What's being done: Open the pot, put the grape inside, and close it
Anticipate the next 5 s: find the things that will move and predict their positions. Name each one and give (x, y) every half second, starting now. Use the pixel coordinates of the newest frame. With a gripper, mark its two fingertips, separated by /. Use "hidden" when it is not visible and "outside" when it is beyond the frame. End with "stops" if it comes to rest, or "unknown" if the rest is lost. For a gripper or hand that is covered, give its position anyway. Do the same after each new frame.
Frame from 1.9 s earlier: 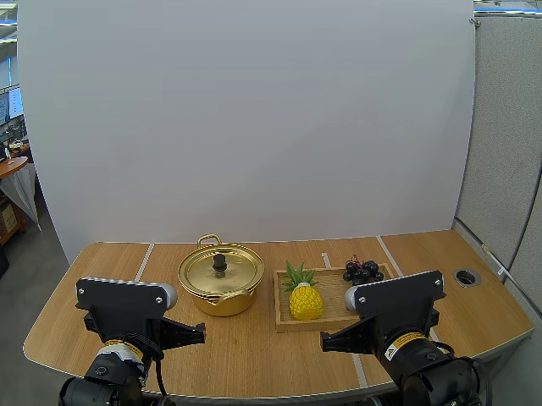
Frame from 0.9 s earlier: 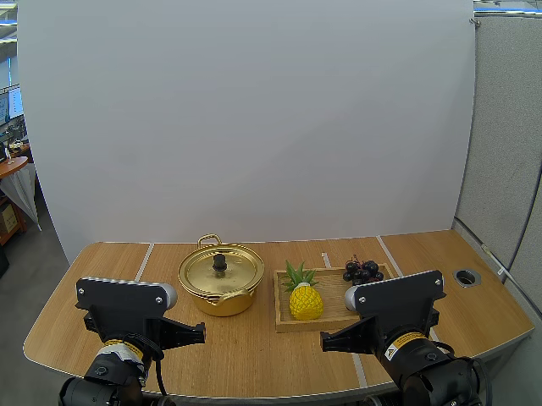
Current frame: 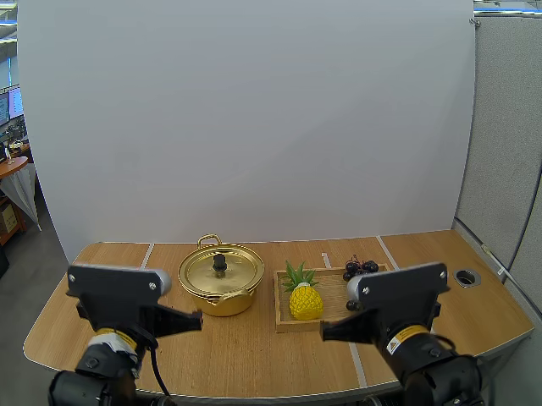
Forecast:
left gripper: (138, 272)/(143, 273) (107, 205)/(113, 206) (88, 155)/(96, 154) (139, 181)/(147, 180) (166, 203)/(179, 202) (161, 208)/(195, 207) (172, 208)/(212, 214) (196, 221)/(229, 232) (206, 238)/(234, 249) (207, 251)/(232, 262) (213, 259)/(228, 265)
right gripper: (364, 282)/(369, 281) (379, 222)/(384, 222) (398, 182)/(405, 181) (398, 200)/(405, 200) (379, 214)/(396, 213) (359, 212)/(404, 210) (351, 211)/(406, 209) stops

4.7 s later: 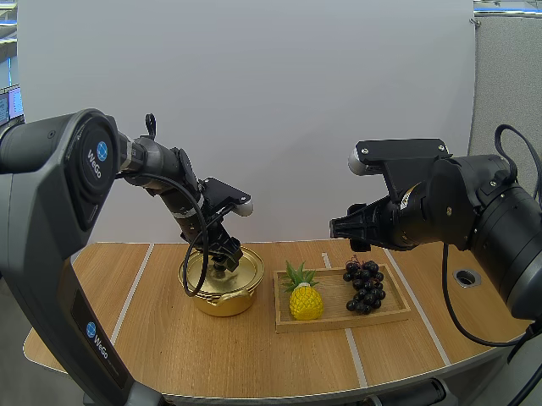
gold pot lid with black knob: (221, 270) (221, 270) (220, 230) (204, 107) (199, 62) (197, 46) stops
left gripper: (209, 255)/(231, 265) (215, 261)/(226, 265) (213, 220)/(225, 225) (196, 98)/(208, 102) (190, 54)/(203, 58) (189, 40)/(202, 44) stops
right gripper: (351, 211)/(406, 209) (351, 211)/(406, 209) (351, 211)/(406, 209) (351, 211)/(406, 209) (349, 217)/(404, 216) (348, 231)/(399, 229) (349, 254)/(394, 251) (349, 271)/(389, 267) (349, 280)/(386, 276) (349, 288)/(383, 284) (351, 287)/(382, 283)

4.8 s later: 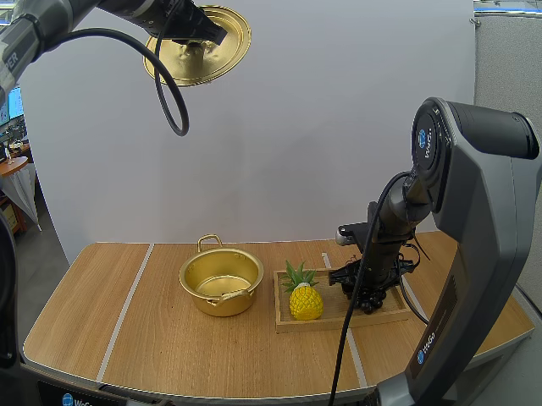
bunch of dark grapes: (365, 286) (369, 271) (373, 256) (336, 231) (288, 212) (244, 224) (231, 247) (221, 268) (217, 276) stops
right gripper: (349, 293)/(381, 289) (355, 278)/(383, 274) (361, 263)/(386, 259) (324, 237)/(350, 231) (276, 216)/(303, 209) (232, 230)/(256, 222) (220, 254)/(243, 245) (212, 274)/(233, 265) (208, 281)/(229, 273) (205, 282)/(227, 273) (201, 283)/(232, 272)

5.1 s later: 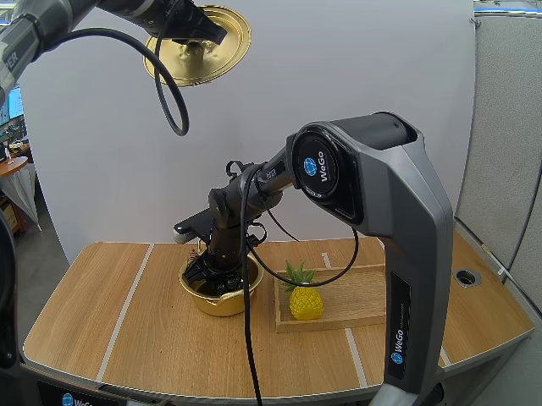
gold pot lid with black knob: (197, 46) (197, 46) (197, 46) (197, 46) (197, 46) (197, 46) (197, 46) (198, 46) (200, 48) (202, 49) (202, 81)
left gripper: (189, 39)/(202, 43) (189, 39)/(202, 43) (189, 39)/(202, 43) (189, 39)/(202, 43) (189, 39)/(202, 43) (189, 39)/(202, 43) (189, 39)/(202, 43) (189, 39)/(202, 44) (191, 40)/(204, 45) (192, 41)/(205, 46) (192, 71)/(206, 76)
right gripper: (200, 283)/(233, 271) (199, 279)/(234, 267) (199, 258)/(237, 244) (200, 252)/(242, 235) (212, 230)/(260, 213) (253, 239)/(310, 220) (302, 265)/(362, 242) (328, 279)/(386, 254) stops

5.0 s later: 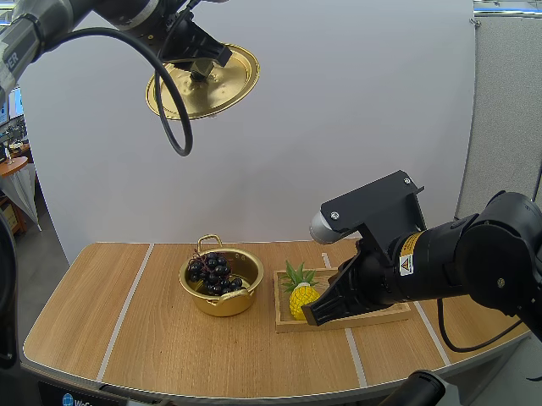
gold pot lid with black knob: (202, 81) (203, 109) (206, 197) (212, 233) (218, 250) (218, 261) (219, 264) (221, 267) stops
left gripper: (192, 71)/(206, 76) (194, 98)/(207, 103) (197, 187)/(210, 192) (205, 223)/(217, 228) (212, 242)/(223, 247) (212, 253)/(224, 258) (212, 256)/(225, 262) (213, 259)/(226, 265) (210, 252)/(231, 261) (201, 212)/(234, 226) (180, 161)/(227, 186)
right gripper: (329, 280)/(388, 255) (329, 280)/(388, 255) (329, 280)/(388, 255) (329, 280)/(388, 255) (330, 280)/(389, 255) (330, 280)/(389, 255) (330, 280)/(389, 255) (330, 280)/(389, 255) (330, 280)/(389, 255) (332, 280)/(390, 255) (340, 278)/(397, 255)

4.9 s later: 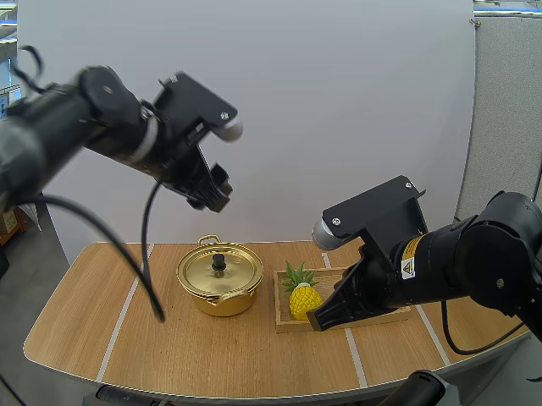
left gripper: (186, 162)/(229, 185) (154, 159)/(218, 187) (128, 168)/(196, 190) (142, 221)/(175, 231) (146, 230)/(156, 233) (144, 229)/(151, 231) (146, 247)/(154, 248) (151, 269)/(158, 270) (149, 283)/(154, 283) (145, 286)/(150, 286) (145, 286)/(150, 286)
right gripper: (340, 278)/(396, 255) (342, 278)/(398, 255) (360, 263)/(411, 250) (380, 221)/(409, 218) (377, 200)/(388, 199) (361, 235)/(367, 235) (356, 267)/(362, 266) (359, 281)/(364, 280) (362, 289)/(367, 288) stops

